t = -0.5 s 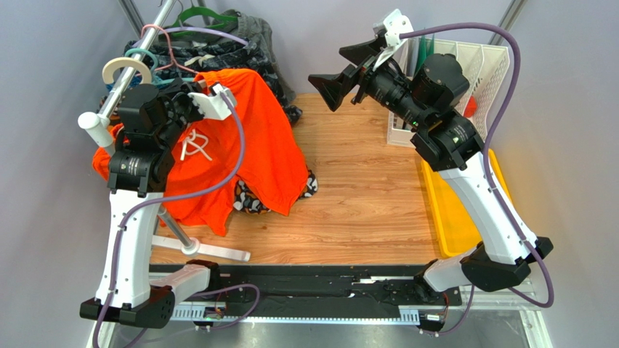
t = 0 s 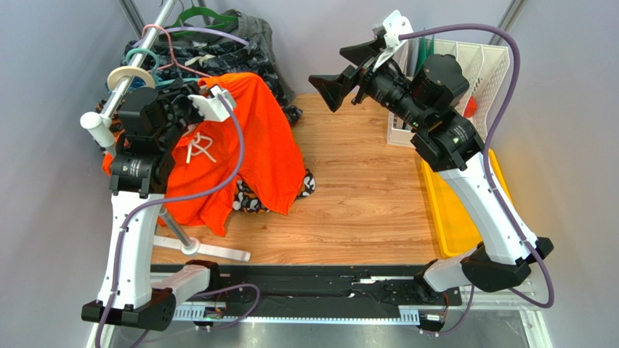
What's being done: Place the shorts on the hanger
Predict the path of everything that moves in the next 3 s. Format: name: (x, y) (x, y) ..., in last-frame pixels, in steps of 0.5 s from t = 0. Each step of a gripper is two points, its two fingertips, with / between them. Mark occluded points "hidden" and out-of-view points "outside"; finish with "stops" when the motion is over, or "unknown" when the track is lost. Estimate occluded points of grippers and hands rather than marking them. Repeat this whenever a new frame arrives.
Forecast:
orange shorts: (217, 152) (208, 156) (201, 160) (201, 160) (201, 160) (196, 162) (195, 162)
robot's left gripper: (180, 79)/(188, 90) (182, 86)/(199, 112) (181, 100)/(196, 130) (243, 89)/(252, 123) (306, 121)/(306, 145) (279, 177)/(276, 195) (324, 152)/(328, 178)
robot's right gripper: (312, 76)/(340, 51) (311, 77)/(340, 52) (311, 77)/(339, 53) (336, 90)/(365, 74) (380, 97)/(411, 92) (389, 105)/(420, 101) (385, 134)/(411, 132)

